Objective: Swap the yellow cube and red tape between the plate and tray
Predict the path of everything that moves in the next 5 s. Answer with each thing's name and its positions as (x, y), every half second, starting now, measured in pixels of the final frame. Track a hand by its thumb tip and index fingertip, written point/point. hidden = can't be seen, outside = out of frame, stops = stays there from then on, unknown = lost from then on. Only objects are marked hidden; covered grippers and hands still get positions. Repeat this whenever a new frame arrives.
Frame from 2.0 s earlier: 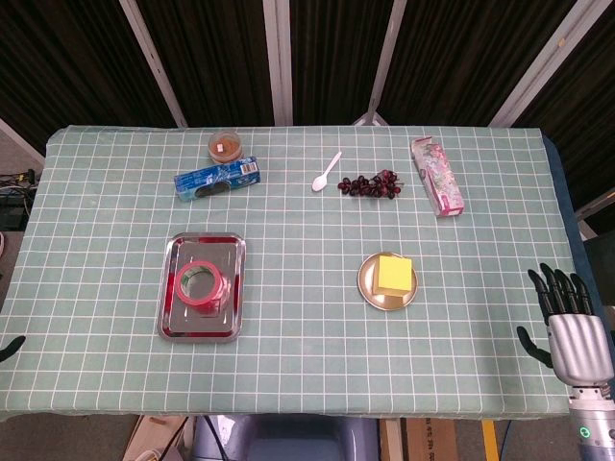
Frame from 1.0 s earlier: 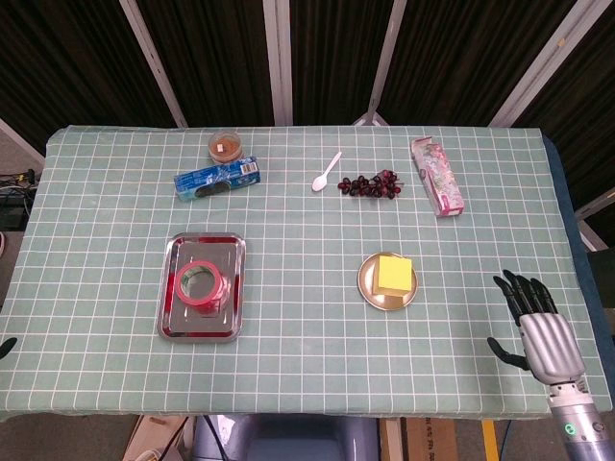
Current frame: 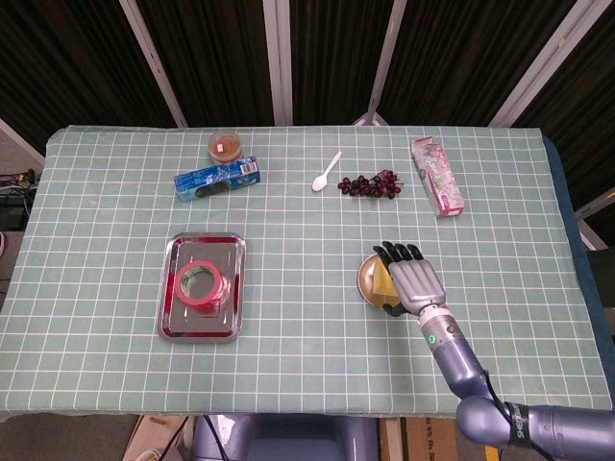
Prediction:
yellow cube: (393, 276) (393, 276) (393, 275) (383, 269) (340, 252) (312, 250) (306, 254) stops
left robot hand: outside outside outside outside outside outside outside (29, 331)/(6, 269) (87, 310)/(78, 246) (152, 296)/(160, 235) (197, 306)/(215, 248)
right robot hand: (385, 306)/(375, 248) (382, 294)/(374, 239) (385, 295)/(376, 249) (373, 287)/(369, 251) (332, 274)/(323, 236) (303, 269)/(294, 233) (323, 271)/(314, 225) (389, 265)/(385, 202) (479, 312)/(494, 246) (503, 337)/(522, 271) (506, 335)/(525, 270)

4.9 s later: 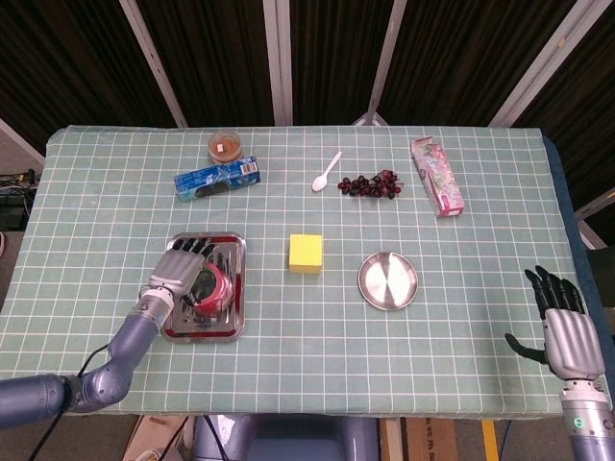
yellow cube: (306, 254) (306, 254) (306, 254) (306, 254) (306, 254) (306, 254) (319, 250) stops
red tape roll: (202, 284) (206, 286) (205, 286) (206, 286) (219, 284) (271, 288) (310, 302) (314, 309) stops
left robot hand: (195, 303)/(213, 246) (203, 316)/(223, 257) (196, 313)/(219, 261) (195, 311)/(218, 262) (205, 308)/(229, 258) (255, 311)/(283, 262) (296, 322)/(325, 278) (307, 335)/(334, 286) (308, 296)/(334, 244) (307, 274)/(334, 223) (315, 276)/(341, 229)
right robot hand: (506, 335)/(526, 271) (504, 333)/(523, 269) (503, 334)/(523, 270) (500, 334)/(520, 269) (499, 333)/(520, 269) (503, 331)/(526, 268) (510, 328)/(536, 267) (513, 329)/(539, 267) (518, 328)/(546, 268) (526, 327)/(558, 268) (530, 325)/(565, 267)

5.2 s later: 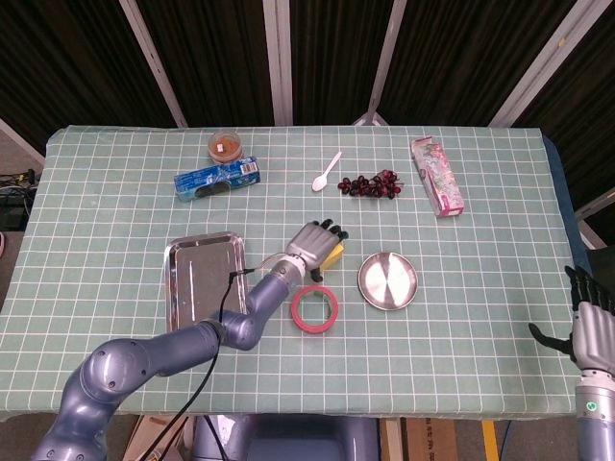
yellow cube: (322, 248) (328, 246) (285, 248) (196, 262) (195, 277) (198, 284) stops
left robot hand: (320, 279)/(346, 235) (329, 271)/(348, 235) (290, 275)/(308, 236) (203, 289)/(220, 247) (199, 302)/(218, 261) (192, 305)/(212, 259) (107, 284)/(110, 226) (39, 311)/(26, 251) (46, 312)/(33, 251) (42, 308)/(27, 249) (37, 307)/(21, 247)
right robot hand: (530, 325)/(565, 267) (529, 322)/(565, 265) (521, 324)/(555, 267) (513, 325)/(545, 268) (514, 325)/(545, 268) (510, 326)/(540, 268) (498, 330)/(521, 268) (401, 357)/(390, 285) (340, 366)/(315, 300) (310, 356)/(283, 293) (306, 344)/(282, 286)

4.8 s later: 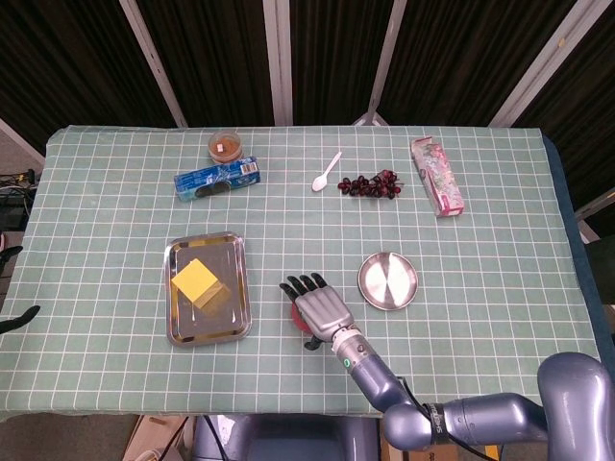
red tape roll: (314, 309) (315, 312) (317, 313) (323, 303) (351, 276) (390, 262) (398, 273) (396, 278) (389, 277) stops
right robot hand: (306, 346)/(281, 285) (307, 342)/(284, 286) (308, 337)/(289, 288) (311, 326)/(297, 281) (336, 299)/(325, 254) (376, 281)/(366, 239) (389, 291)/(375, 250) (384, 300)/(371, 252) (376, 300)/(363, 247) (371, 299)/(356, 242) (382, 279)/(376, 216)

